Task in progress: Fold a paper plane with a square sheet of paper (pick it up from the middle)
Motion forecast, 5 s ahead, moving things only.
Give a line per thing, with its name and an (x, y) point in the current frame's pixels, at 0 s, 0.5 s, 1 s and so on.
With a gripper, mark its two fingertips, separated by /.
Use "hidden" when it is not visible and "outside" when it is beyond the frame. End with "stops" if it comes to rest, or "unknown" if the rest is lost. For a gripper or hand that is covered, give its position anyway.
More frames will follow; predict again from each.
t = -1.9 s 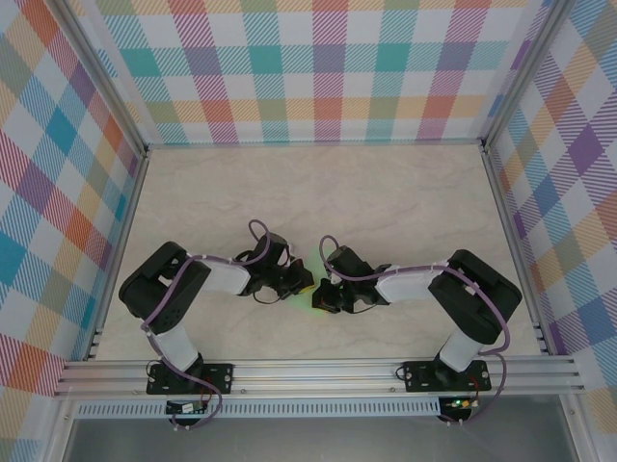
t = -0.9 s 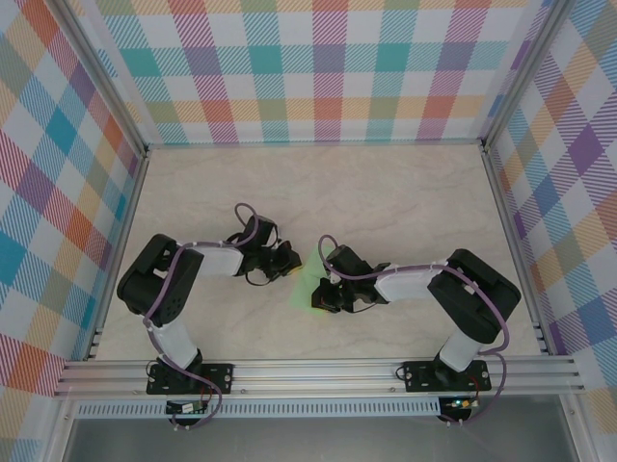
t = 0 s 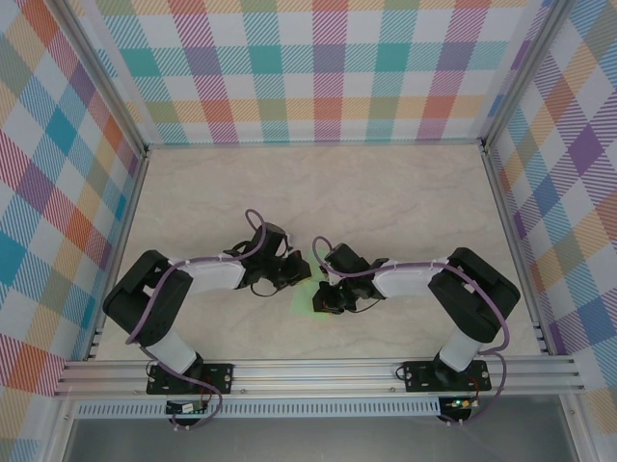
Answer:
robot's right gripper: (315, 311)/(317, 311) (313, 307)/(316, 307) (310, 304)/(313, 305) (315, 311)/(319, 312) (322, 318)/(326, 319) (309, 300)/(313, 301) (323, 316)/(328, 318) (312, 310)/(317, 311) (315, 318)/(320, 319) (318, 312)/(324, 313) (315, 292)/(324, 295)

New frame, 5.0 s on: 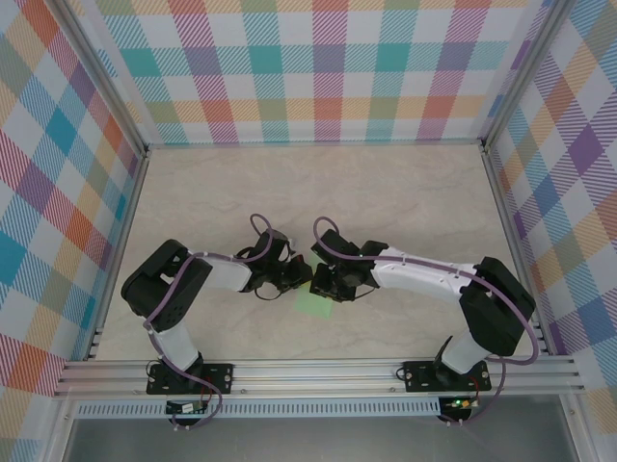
robot's right gripper: (315, 292)/(324, 295) (310, 288)/(320, 291) (325, 294)/(339, 300) (326, 293)/(338, 300) (330, 297)/(339, 302) stops

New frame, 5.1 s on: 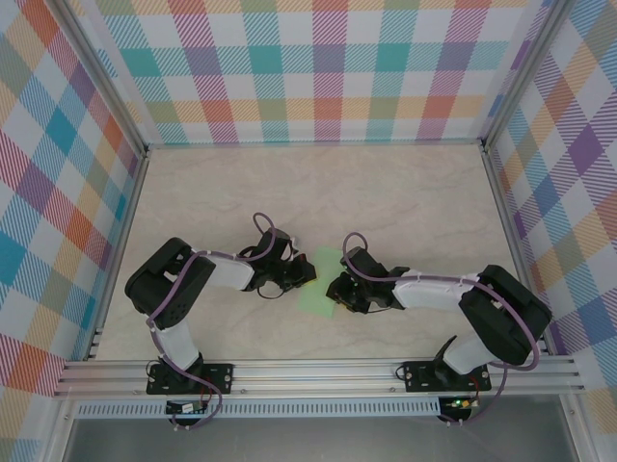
light green paper sheet: (324, 282) (324, 282) (322, 283) (321, 282) (319, 282) (317, 281) (314, 280) (316, 274) (325, 251) (336, 257) (317, 269)
robot's left gripper: (316, 278)/(316, 278) (315, 277)/(315, 277) (314, 277)/(314, 277) (312, 277)/(312, 277) (311, 277)/(311, 277) (308, 277)/(308, 277) (297, 276)/(301, 273) (280, 272)/(285, 269) (254, 276)/(260, 272) (226, 281)/(232, 276) (228, 284)/(238, 278)
robot's right gripper: (330, 296)/(337, 300) (328, 295)/(336, 300) (327, 294)/(335, 299) (325, 293)/(332, 298) (322, 290)/(330, 295) (317, 289)/(325, 294) (314, 290)/(320, 295) (315, 290)/(318, 291) (329, 250)/(330, 250) (340, 258)/(342, 257) (302, 267)/(324, 267)

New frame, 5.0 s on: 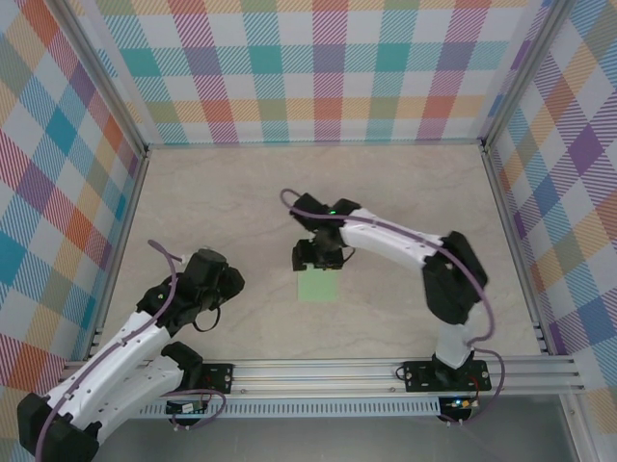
robot's left gripper: (227, 284)/(237, 278) (283, 266)/(291, 262) (310, 257)/(314, 255) (307, 258)/(311, 256) (303, 261)/(308, 259) stops
robot's right gripper: (301, 268)/(323, 267) (333, 273)/(358, 279) (324, 279)/(340, 288) (321, 282)/(337, 291) (320, 288)/(336, 297) (315, 289)/(330, 297) (311, 287)/(327, 296) (301, 297)/(316, 307) (302, 292)/(317, 303) (309, 278)/(325, 290) (308, 267)/(325, 277)

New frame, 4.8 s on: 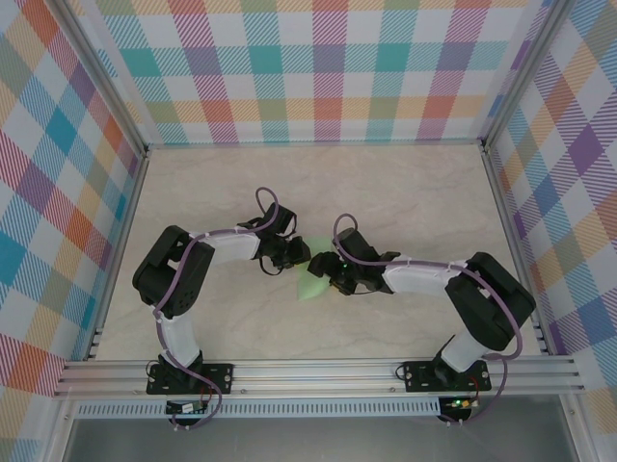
robot's left gripper: (304, 261)/(308, 259) (304, 261)/(308, 259) (298, 258)/(308, 254) (291, 273)/(307, 274) (309, 295)/(327, 312) (316, 291)/(330, 307) (317, 291)/(319, 292) (310, 285)/(310, 285) stops
robot's right gripper: (311, 271)/(328, 282) (312, 272)/(324, 279) (317, 272)/(324, 276) (317, 266)/(323, 271) (316, 266)/(323, 270) (316, 266)/(322, 270) (317, 267)/(323, 272) (317, 266)/(329, 273) (326, 264)/(338, 270) (319, 253)/(325, 256) (313, 253)/(318, 255)

